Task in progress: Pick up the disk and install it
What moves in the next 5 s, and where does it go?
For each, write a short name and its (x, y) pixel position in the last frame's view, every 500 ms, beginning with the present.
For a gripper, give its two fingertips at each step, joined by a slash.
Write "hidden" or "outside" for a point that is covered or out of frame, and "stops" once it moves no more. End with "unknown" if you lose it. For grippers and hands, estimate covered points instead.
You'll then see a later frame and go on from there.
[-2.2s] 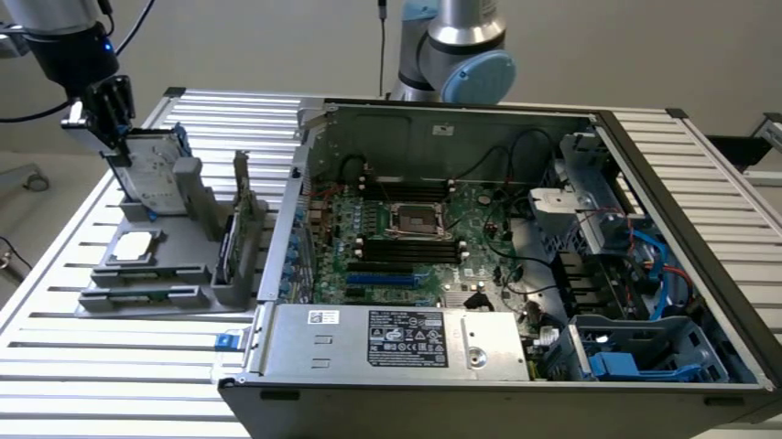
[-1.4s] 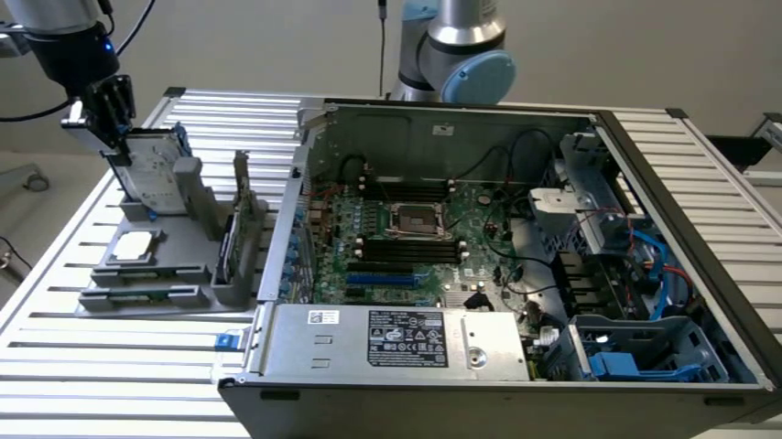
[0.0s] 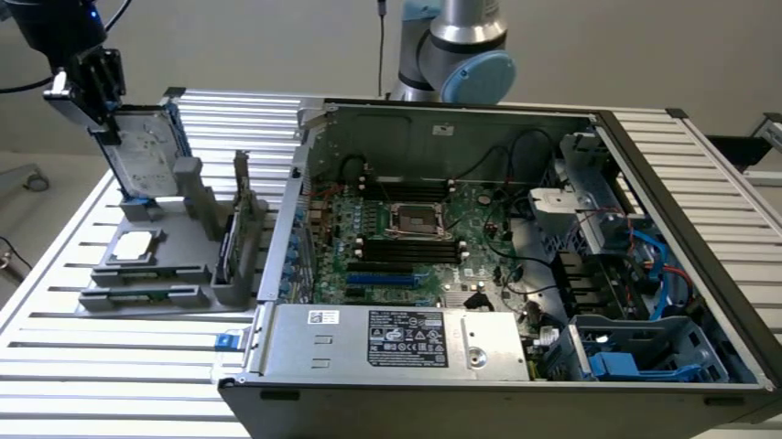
hard disk in blue caddy: (147, 152) (142, 138) (142, 124) (144, 109) (155, 94) (167, 80) (182, 72) (199, 68) (217, 64) (235, 61) (252, 61)
gripper: (122, 138)/(115, 147) (116, 124)/(109, 133) (114, 109)/(107, 118) (116, 93)/(109, 102) (127, 77)/(120, 86) (138, 60)/(132, 69) (154, 50)/(148, 59) (173, 44)/(167, 53) (192, 38)/(187, 47) (211, 39)/(207, 48) (230, 41)/(227, 49)

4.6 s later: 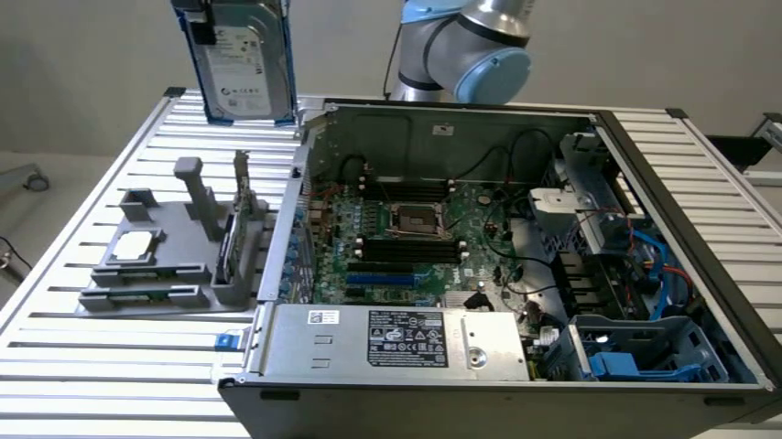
hard disk in blue caddy: (238, 60) (255, 61) (276, 62) (296, 63) (317, 64) (338, 66) (356, 69) (374, 72) (391, 75) (405, 80) (418, 86)
gripper: (215, 39)/(211, 48) (234, 41)/(230, 50) (253, 42)/(250, 51) (273, 43)/(271, 52) (293, 44)/(291, 53) (312, 45)/(312, 54) (332, 47)/(332, 56) (352, 50)/(353, 60) (366, 55)/(367, 64) (378, 59)/(380, 69) (392, 65)/(394, 75)

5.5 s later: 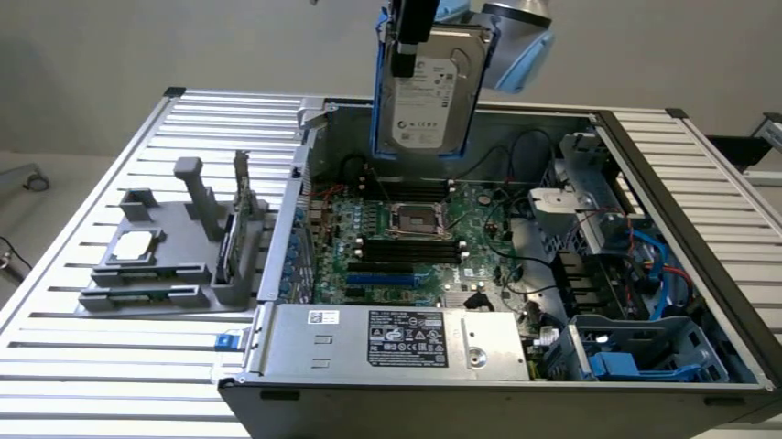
hard disk in blue caddy: (431, 91) (438, 98) (446, 104) (453, 110) (462, 116) (476, 123) (490, 129) (498, 135) (507, 140) (515, 145) (524, 151)
gripper: (403, 71)/(406, 81) (415, 77)/(418, 89) (424, 84)/(428, 96) (426, 90)/(430, 103) (432, 95)/(436, 108) (446, 100)/(451, 113) (460, 106)/(466, 120) (472, 112)/(479, 127) (480, 119)/(486, 134) (483, 125)/(490, 141) (487, 130)/(495, 146)

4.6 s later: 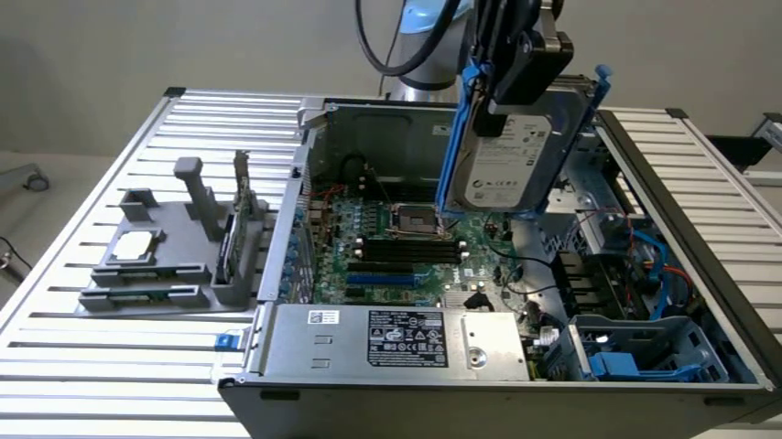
hard disk in blue caddy: (517, 146) (525, 152) (534, 157) (545, 163) (555, 169) (565, 176) (572, 185) (578, 194) (584, 203) (589, 212) (600, 219)
gripper: (484, 126)/(491, 142) (489, 131)/(497, 148) (501, 137)/(509, 154) (513, 144)/(521, 161) (523, 149)/(532, 167) (532, 155)/(541, 174) (536, 163)/(547, 183) (541, 172)/(552, 192) (545, 181)/(556, 203) (549, 190)/(560, 213) (555, 199)/(566, 222)

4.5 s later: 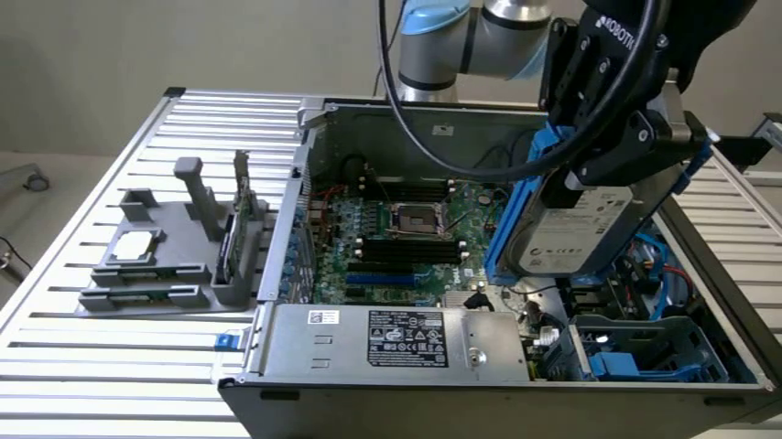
hard disk in blue caddy: (589, 212) (600, 219) (611, 225) (622, 232) (638, 239) (657, 247) (674, 255) (688, 263) (690, 269) (691, 274) (693, 279)
gripper: (549, 190)/(560, 213) (555, 199)/(566, 222) (568, 207)/(581, 231) (588, 213)/(601, 238) (610, 220)/(625, 246) (634, 227)/(650, 253) (659, 233)/(676, 260) (676, 244)/(695, 272) (679, 254)/(698, 283) stops

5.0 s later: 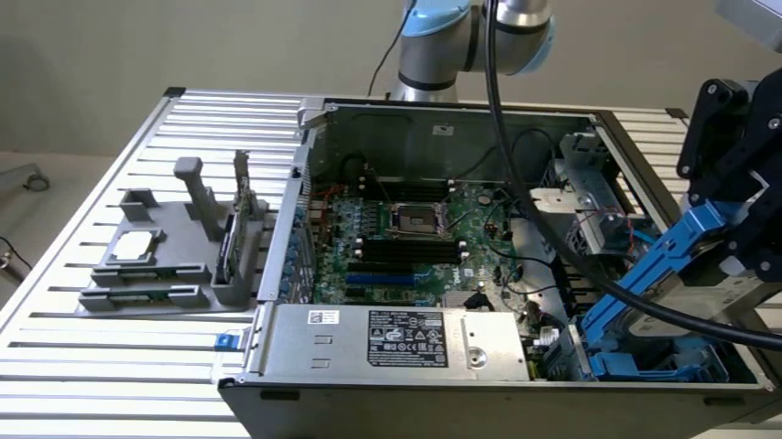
hard disk in blue caddy: (693, 279) (691, 279) (690, 278) (688, 278) (688, 279) (687, 280) (686, 283) (685, 285) (684, 287) stops
gripper: (676, 257)/(695, 286) (674, 259)/(692, 288) (671, 258)/(689, 286) (672, 256)/(690, 284) (671, 259)/(689, 286) (671, 260)/(688, 288) (669, 262)/(687, 290) (667, 265)/(684, 292) (665, 268)/(681, 295) stops

